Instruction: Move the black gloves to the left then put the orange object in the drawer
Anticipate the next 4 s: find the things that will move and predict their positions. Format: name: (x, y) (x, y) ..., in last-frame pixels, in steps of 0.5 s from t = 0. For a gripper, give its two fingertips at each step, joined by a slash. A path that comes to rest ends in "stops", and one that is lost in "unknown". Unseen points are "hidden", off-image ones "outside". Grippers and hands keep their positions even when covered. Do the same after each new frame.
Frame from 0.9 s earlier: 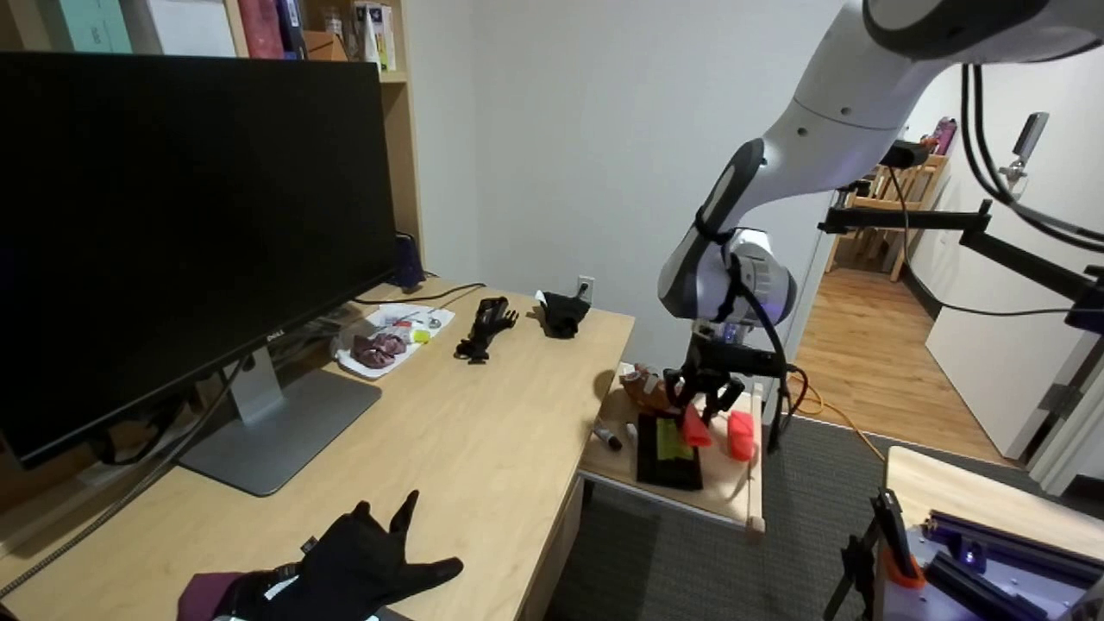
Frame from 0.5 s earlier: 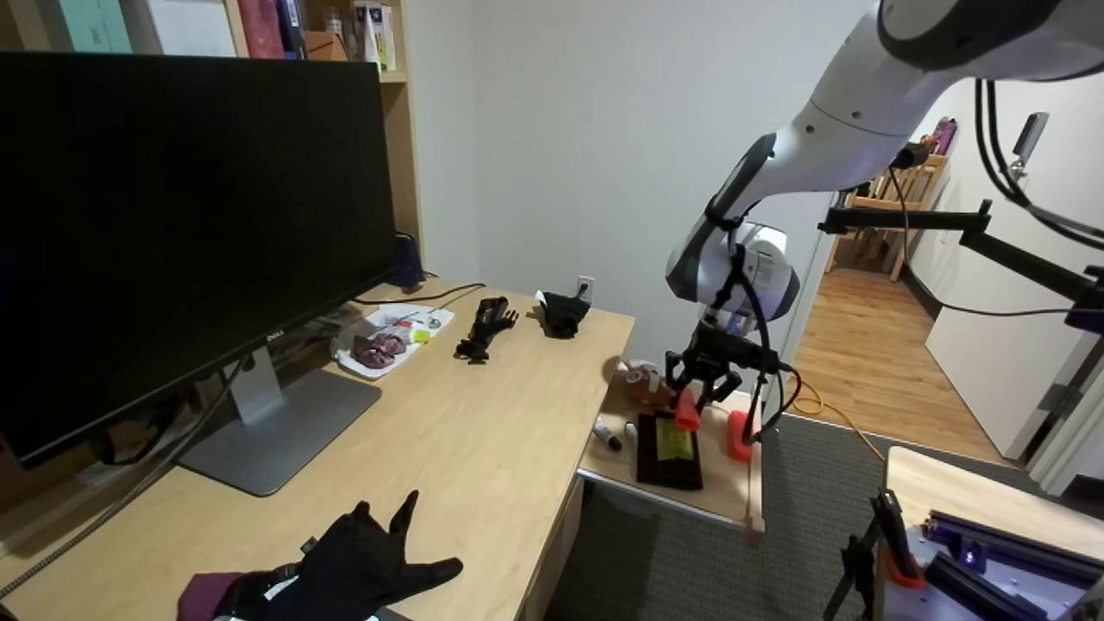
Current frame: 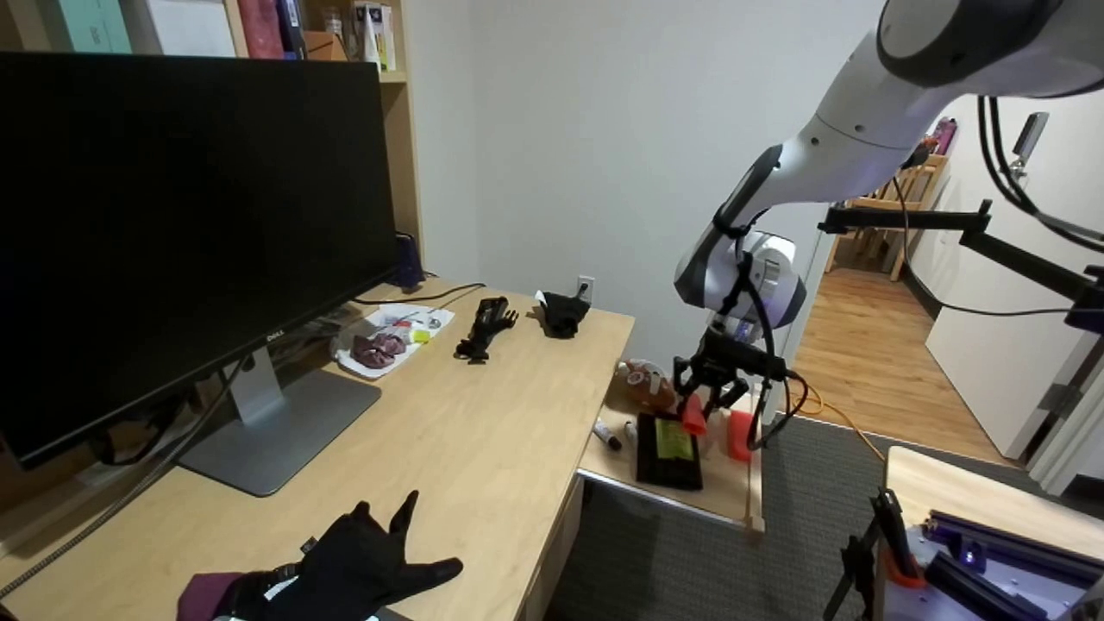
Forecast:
gripper: (702, 419)/(681, 412) (711, 422)/(687, 413) (719, 412)/(676, 394) (704, 389)/(665, 369) (728, 395)/(695, 378) (734, 443)/(705, 433) (627, 450)/(581, 440) (625, 445)/(583, 464) (644, 361)/(619, 391)

